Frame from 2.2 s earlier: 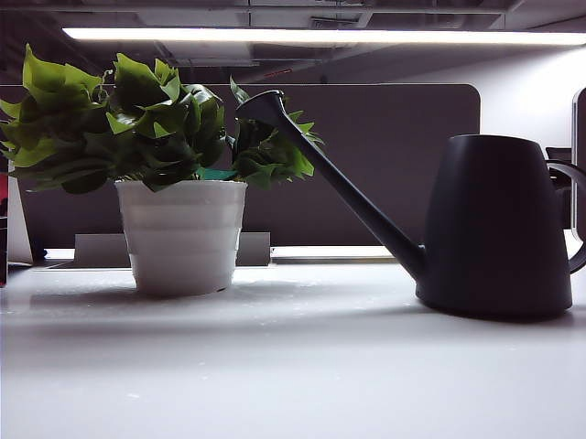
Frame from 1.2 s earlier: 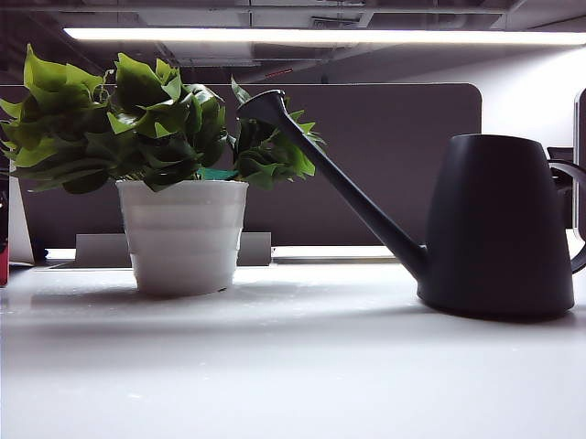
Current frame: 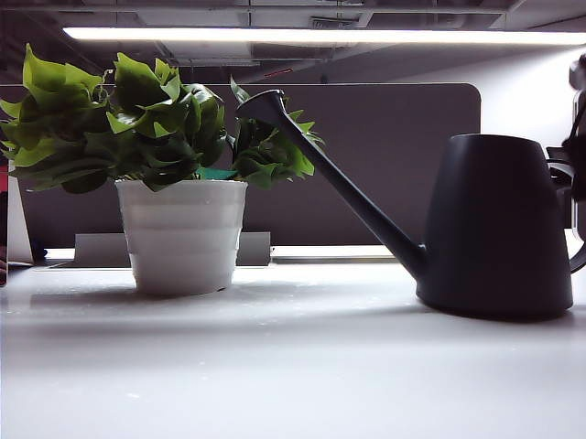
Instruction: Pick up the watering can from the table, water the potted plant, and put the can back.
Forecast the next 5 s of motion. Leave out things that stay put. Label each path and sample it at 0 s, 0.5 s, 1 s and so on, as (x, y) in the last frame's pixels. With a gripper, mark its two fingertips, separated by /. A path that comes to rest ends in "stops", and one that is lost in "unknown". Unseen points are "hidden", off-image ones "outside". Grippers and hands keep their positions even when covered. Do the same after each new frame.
black watering can: (472, 221) (465, 220) (459, 218) (463, 217) (461, 216) (447, 205) (437, 180) (434, 138) (433, 55) (428, 56) (422, 72)
robot's left gripper: outside outside (195, 13)/(195, 13) (195, 14)/(195, 14) (193, 22)/(193, 22) (193, 22)/(193, 22) (189, 33)/(189, 33) (189, 32)/(189, 32) outside outside outside
robot's right gripper: (574, 191)/outside (553, 227)/outside (556, 193)/outside (538, 186)/outside (561, 192)/(565, 190) (545, 183)/(549, 181) (532, 189)/(536, 187) (531, 107)/(535, 105) (523, 18)/(527, 16) (510, 3)/(513, 0) outside

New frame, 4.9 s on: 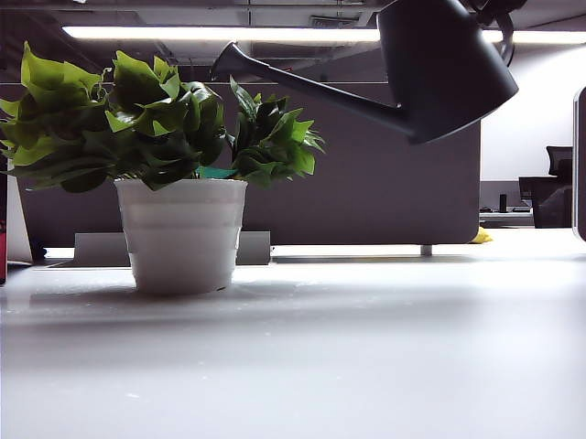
black watering can: (422, 70) (419, 80) (423, 89) (411, 89) (403, 83) (398, 82) (383, 77) (383, 76) (362, 67) (345, 17) hidden
robot's left gripper: outside outside (56, 15)/(56, 15) (56, 15)/(56, 15) (55, 16)/(55, 16) (54, 17)/(54, 17) (48, 23)/(48, 23) (45, 25)/(45, 25) (41, 14)/(41, 14) (45, 6)/(45, 6) outside
robot's right gripper: outside (468, 2)/outside (463, 8)/(465, 5) outside outside outside outside outside outside outside outside

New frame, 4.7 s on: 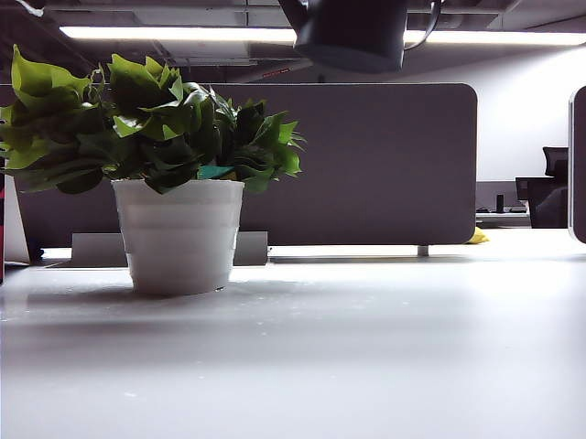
black watering can: (337, 1) hidden hidden hidden (443, 98) (454, 177) (450, 206) (443, 218) stops
robot's left gripper: outside outside outside outside outside outside outside outside outside outside (63, 118)/(63, 118)
robot's right gripper: outside outside outside outside (548, 132)/(553, 131) (564, 161)/(569, 159) (557, 192)/(562, 191) (539, 188)/(578, 174) outside outside outside

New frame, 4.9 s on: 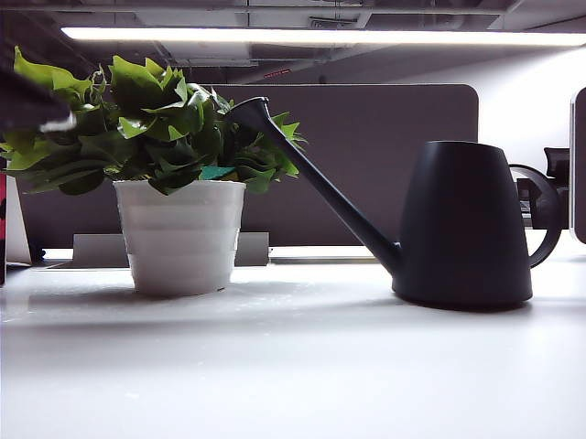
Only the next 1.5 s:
robot's left gripper: (64, 97)/(64, 97) (53, 166)/(53, 166) (50, 173)/(50, 173) outside

